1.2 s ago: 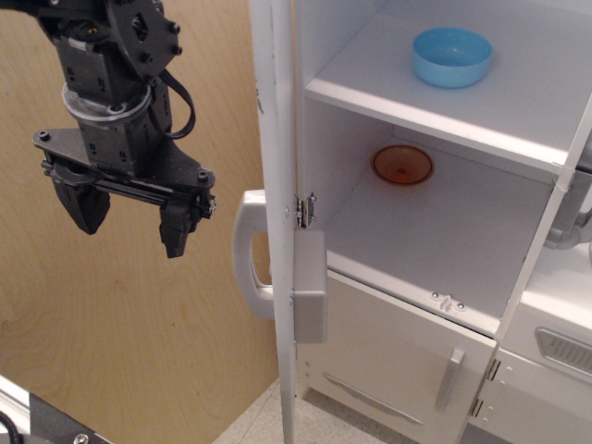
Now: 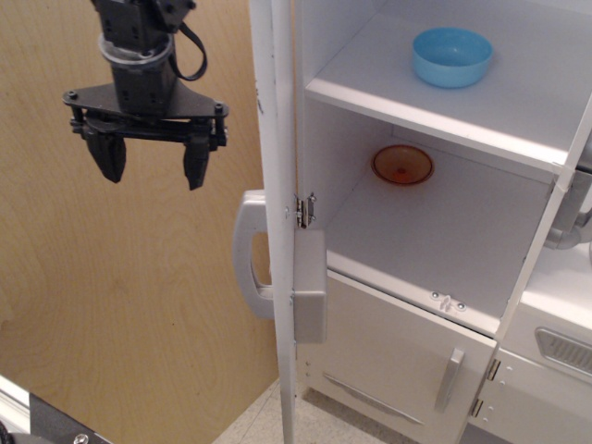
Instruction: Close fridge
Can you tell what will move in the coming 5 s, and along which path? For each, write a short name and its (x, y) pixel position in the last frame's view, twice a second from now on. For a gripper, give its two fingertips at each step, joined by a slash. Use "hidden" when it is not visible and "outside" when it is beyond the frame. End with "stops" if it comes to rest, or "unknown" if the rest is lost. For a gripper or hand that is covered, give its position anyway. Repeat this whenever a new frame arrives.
white fridge door: (279, 203) (309, 202) (359, 192) (395, 183) (416, 178) (424, 173) (430, 167) (432, 162) (433, 158) stops
black robot gripper: (116, 182)/(193, 190) (174, 197)/(253, 209) (222, 184)/(298, 197) (261, 162)/(335, 175) (295, 140)/(370, 152) (326, 118)/(403, 127) (350, 100)/(429, 108) (364, 91)/(442, 98) (375, 82)/(451, 87) (380, 82)/(456, 85) (382, 81)/(458, 84)

